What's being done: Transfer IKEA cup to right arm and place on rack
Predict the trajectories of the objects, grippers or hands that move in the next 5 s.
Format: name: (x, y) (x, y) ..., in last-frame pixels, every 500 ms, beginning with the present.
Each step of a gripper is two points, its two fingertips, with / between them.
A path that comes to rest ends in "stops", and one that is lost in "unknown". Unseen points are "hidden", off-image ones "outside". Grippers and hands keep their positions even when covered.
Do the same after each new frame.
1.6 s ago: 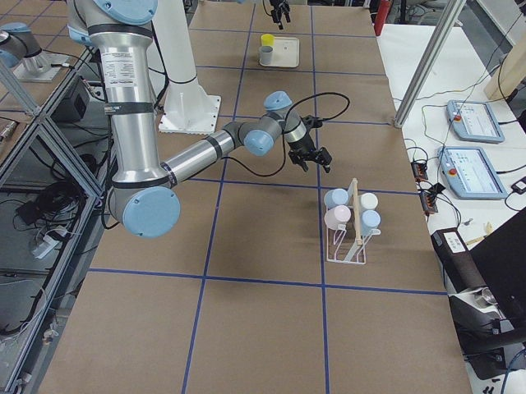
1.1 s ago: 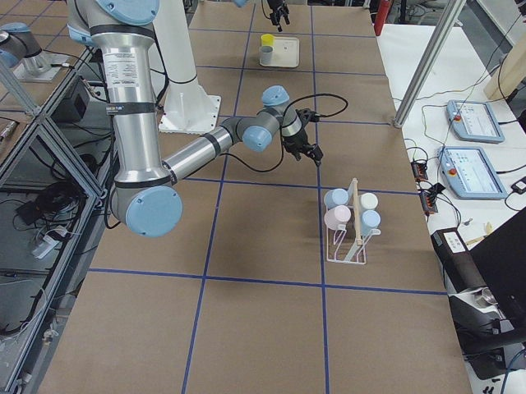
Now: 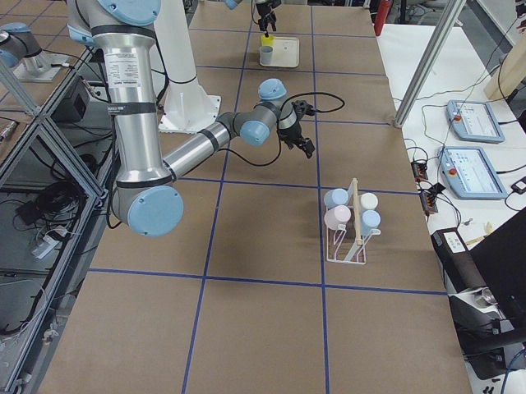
yellow cup: (267, 41) (266, 41) (266, 40) (269, 36) (278, 26) (284, 19) (280, 24) (274, 38) (269, 52) (269, 56) (268, 59)
robot's left gripper: (275, 33)/(268, 39) (272, 39)/(266, 43) (269, 41)/(268, 41) (274, 32)/(274, 33) (283, 22)/(283, 22) (287, 17)/(287, 17) (280, 27)/(280, 27) (275, 47)/(275, 47) (271, 56)/(271, 56) (267, 60)/(267, 60) (267, 62)/(267, 62)
robot's right gripper: (293, 149)/(310, 157) (293, 149)/(310, 157) (293, 149)/(310, 157) (293, 148)/(310, 155) (295, 143)/(313, 150) (288, 128)/(305, 136) (277, 102)/(295, 110) (267, 84)/(285, 91) (261, 77)/(279, 83) (259, 75)/(278, 81) (259, 73)/(278, 78)

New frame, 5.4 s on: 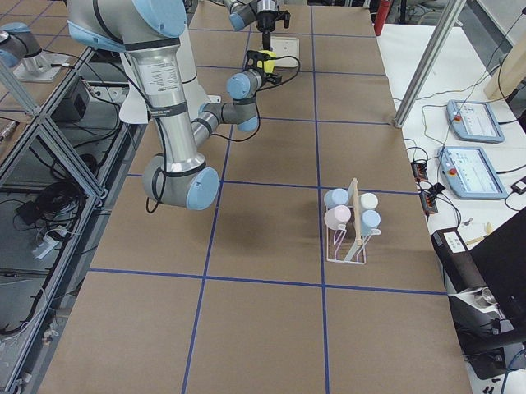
yellow cup: (267, 62) (268, 63) (269, 64) (274, 69) (284, 85) (302, 123) (321, 161) (335, 196) (342, 220) (345, 228) (344, 229)
robot's left gripper: (267, 63)/(267, 63) (268, 66)/(268, 65) (268, 65)/(268, 65) (270, 64)/(269, 61) (280, 57)/(279, 51) (286, 54)/(283, 51) stops
robot's right gripper: (259, 71)/(278, 76) (259, 70)/(277, 74) (260, 69)/(276, 73) (262, 70)/(276, 74) (273, 85)/(287, 88) (300, 105)/(314, 109) (320, 147)/(337, 145) (328, 202)/(347, 194) (338, 233)/(357, 220) (342, 239)/(358, 224) (341, 237)/(356, 222)

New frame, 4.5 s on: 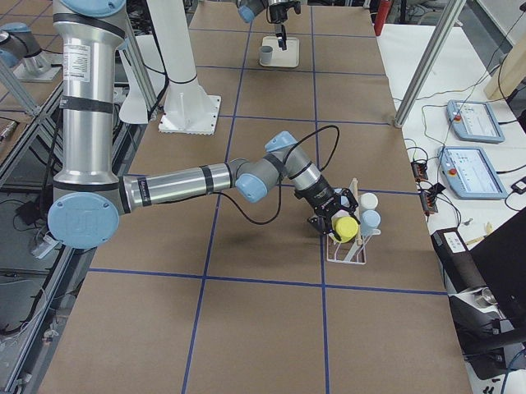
yellow cup: (345, 228) (344, 229) (343, 230) (342, 231) (340, 232) stops
robot's left gripper: (285, 52)/(282, 50) (284, 53)/(281, 50) (284, 53)/(281, 50) (284, 53)/(281, 50) (284, 53)/(281, 50) (284, 53)/(281, 50) (284, 53)/(281, 50) (282, 47)/(279, 45) (286, 37)/(280, 39) (287, 32)/(281, 38) (281, 39)/(276, 45)
robot's right gripper: (342, 239)/(358, 224) (341, 237)/(355, 222) (342, 238)/(355, 223) (343, 238)/(356, 224) (342, 238)/(354, 224) (342, 236)/(355, 222) (339, 235)/(357, 215) (338, 224)/(357, 204) (322, 206)/(344, 196) (305, 179)/(325, 183) (290, 157)/(307, 168)

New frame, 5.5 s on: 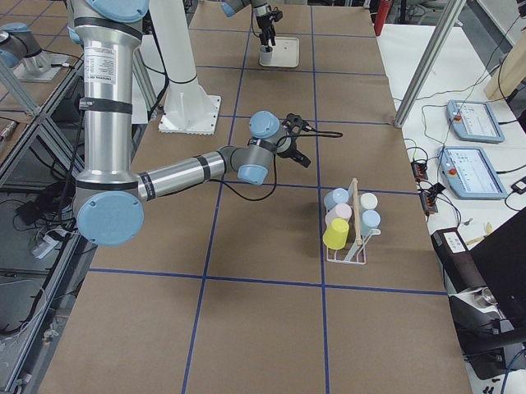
grey cup: (265, 55) (268, 51) (271, 48) (275, 44) (280, 40) (279, 44) (276, 50) (273, 55) (274, 64) stops
robot's left gripper: (274, 48)/(269, 53) (272, 52)/(271, 53) (275, 44)/(275, 44) (280, 37)/(280, 37) (284, 38)/(283, 38) (280, 44)/(280, 43) (277, 55)/(277, 54) (274, 60)/(274, 59) (275, 65)/(275, 65) stops
robot's right gripper: (288, 152)/(306, 164) (288, 152)/(306, 164) (289, 151)/(307, 162) (287, 139)/(306, 149) (275, 125)/(294, 132) (267, 92)/(284, 100) (262, 75)/(279, 83) (261, 73)/(279, 81) stops

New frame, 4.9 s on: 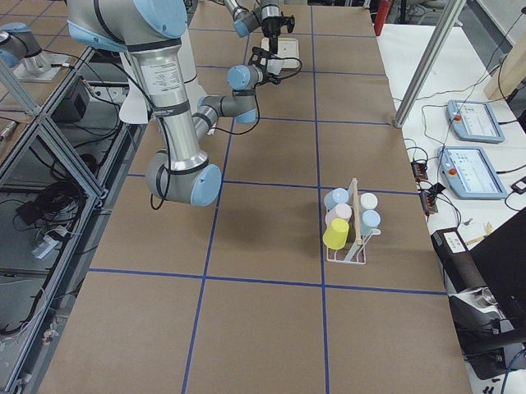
grey cup: (275, 66) (281, 70) (296, 79) (311, 89) (329, 105) (354, 135) (373, 167) (385, 197) (390, 222) (388, 229) (383, 231)
robot's left gripper: (275, 67)/(275, 67) (275, 67)/(275, 66) (282, 61)/(282, 55) (295, 48)/(291, 45) (298, 40)/(293, 41) stops
robot's right gripper: (264, 72)/(279, 78) (266, 73)/(278, 78) (271, 75)/(283, 80) (288, 85)/(300, 89) (315, 109)/(330, 111) (343, 140)/(363, 134) (370, 177)/(391, 169) (388, 214)/(407, 205) (391, 232)/(409, 222) (385, 237)/(403, 227) (382, 239)/(398, 228)

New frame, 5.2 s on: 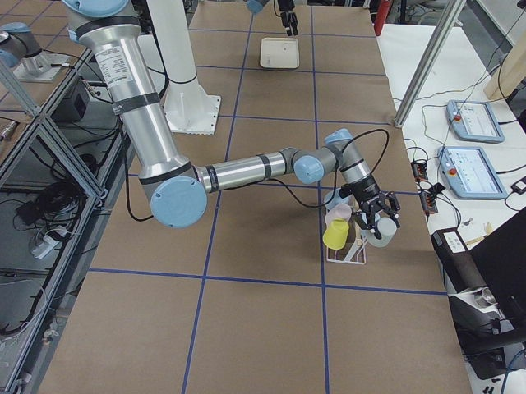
grey cup: (381, 232) (380, 233) (379, 234) (378, 236) (378, 236) (377, 237) (374, 240) stops
robot's right gripper: (381, 238)/(397, 228) (379, 239)/(395, 229) (379, 239)/(394, 229) (378, 241)/(394, 231) (377, 241)/(392, 231) (376, 241)/(392, 231) (372, 240)/(394, 226) (376, 230)/(399, 215) (363, 235)/(392, 224) (339, 239)/(369, 240) (320, 252)/(342, 269)

